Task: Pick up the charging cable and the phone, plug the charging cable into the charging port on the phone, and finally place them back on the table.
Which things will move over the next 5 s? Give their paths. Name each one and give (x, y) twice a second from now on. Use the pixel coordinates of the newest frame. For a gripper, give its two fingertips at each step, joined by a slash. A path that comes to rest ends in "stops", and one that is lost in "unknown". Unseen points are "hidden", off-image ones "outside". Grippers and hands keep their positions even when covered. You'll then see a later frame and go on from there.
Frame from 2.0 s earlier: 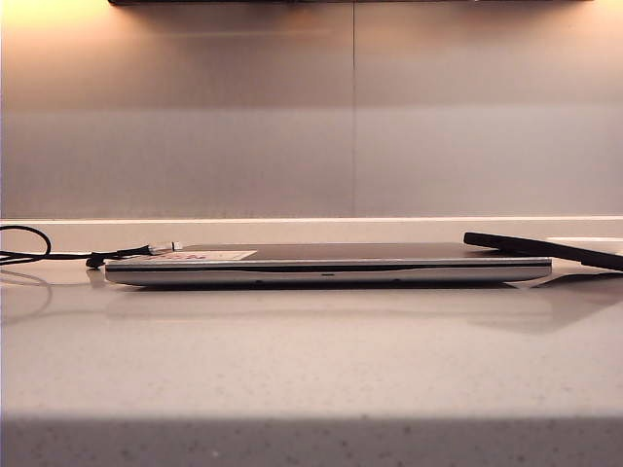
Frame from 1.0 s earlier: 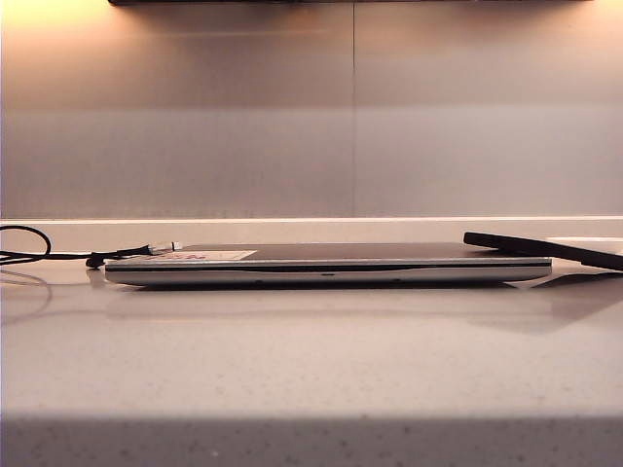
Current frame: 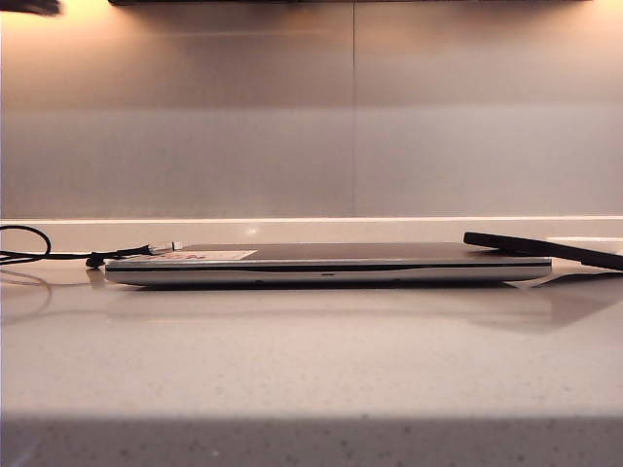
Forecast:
black charging cable: (73, 256) (73, 256) (73, 256) (73, 256) (73, 256) (73, 256) (73, 256) (70, 260) (70, 220) (77, 172) (97, 169)
robot's left gripper: (63, 11)/(64, 11) (109, 91)/(110, 91) (97, 139)/(97, 140) (70, 197)/(98, 208) (96, 231)/(121, 246) (106, 252)/(128, 268) (111, 260)/(134, 276) (125, 270)/(126, 271) (137, 219)/(138, 219) (159, 160)/(160, 160) (214, 153)/(215, 152)
robot's right gripper: outside outside outside outside outside outside outside outside outside outside (594, 61)/(594, 61)

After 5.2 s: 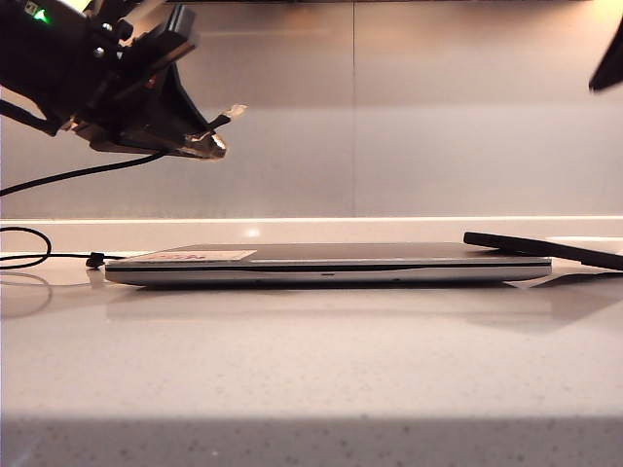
black phone: (547, 250) (547, 250) (547, 250) (547, 250) (545, 248) (537, 238) (535, 207) (570, 159) (599, 171) (612, 232) (597, 217)
robot's right gripper: (598, 92)/(598, 92) (550, 188)/(615, 231) (562, 214)/(621, 259) (555, 233)/(610, 285) (542, 229)/(584, 283) (559, 239)/(567, 249) (558, 213)/(563, 218) (576, 114)/(583, 118) outside outside outside

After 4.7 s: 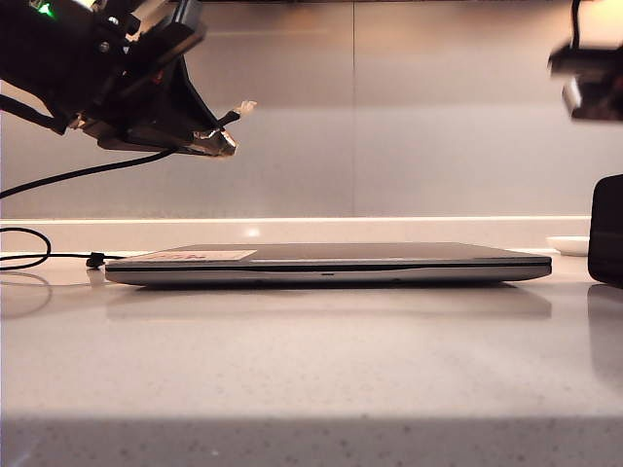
black charging cable: (108, 167) (114, 170) (122, 169) (133, 170) (136, 180) (136, 179) (136, 184) (136, 187) (136, 185) (137, 188) (144, 208)
black phone: (612, 232) (585, 206) (510, 165) (400, 124) (368, 121) (362, 117) (354, 113) (350, 110) (348, 108) (349, 111) (361, 119)
robot's left gripper: (232, 150)/(234, 149) (232, 150)/(234, 149) (280, 156)/(282, 155) (307, 169)/(309, 167) (318, 163)/(319, 161) (318, 161)/(320, 159) (320, 162)/(321, 160) (320, 159)/(321, 157) (320, 160)/(322, 158) (318, 164)/(326, 154) (310, 153)/(331, 127)
robot's right gripper: outside outside (460, 160)/(464, 162) (383, 140)/(385, 144) (337, 126)/(338, 130) (327, 127)/(328, 131) (314, 120)/(316, 124) (317, 124)/(318, 128) (311, 118)/(312, 122) (310, 120)/(312, 124) (329, 127)/(330, 131)

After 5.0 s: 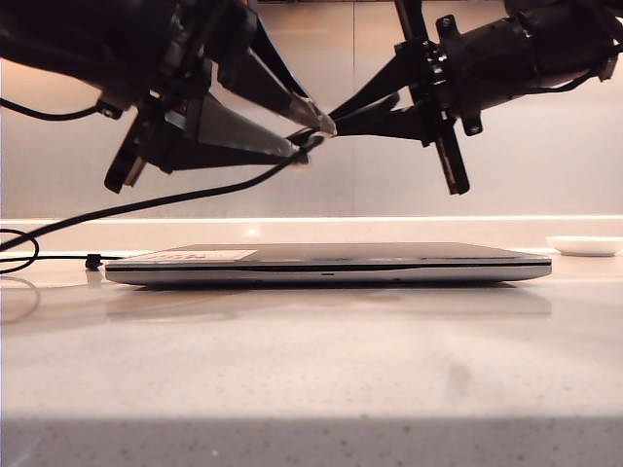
black charging cable: (141, 205) (169, 233) (234, 266) (260, 287) (269, 297) stops
black phone: (357, 117) (403, 141) (535, 139) (576, 176) (588, 224) (590, 239) (591, 245) (590, 261) (590, 267) stops
robot's left gripper: (311, 156)/(332, 130) (296, 60)/(308, 42) (235, 87)/(236, 86) (233, 86)/(234, 85) (233, 86)/(234, 85) (233, 86)/(234, 85) (233, 86)/(234, 85) (224, 83)/(225, 82) (157, 78)/(158, 77) (142, 92)/(143, 92) (101, 120)/(102, 120)
robot's right gripper: (325, 126)/(327, 130) (388, 148)/(390, 152) (518, 148)/(520, 151) (576, 176)/(579, 179) (578, 243)/(582, 246) (574, 247)/(600, 266) (597, 215)/outside (611, 162)/(617, 165) (619, 112)/(619, 112) outside outside

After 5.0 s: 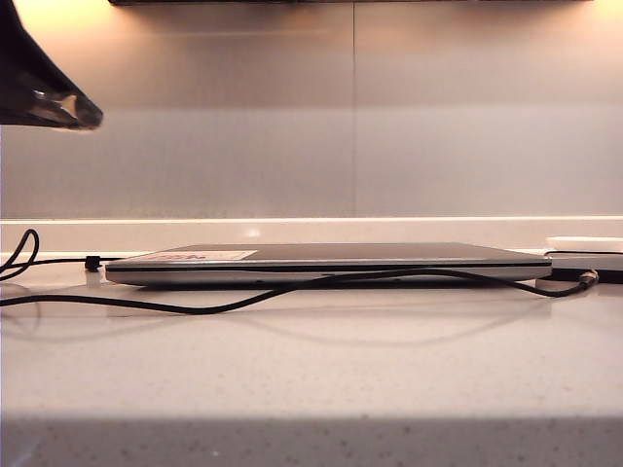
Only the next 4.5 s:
robot's left gripper: (96, 120)/(98, 119) (54, 61)/(55, 60) (51, 59)/(52, 58) outside outside stops

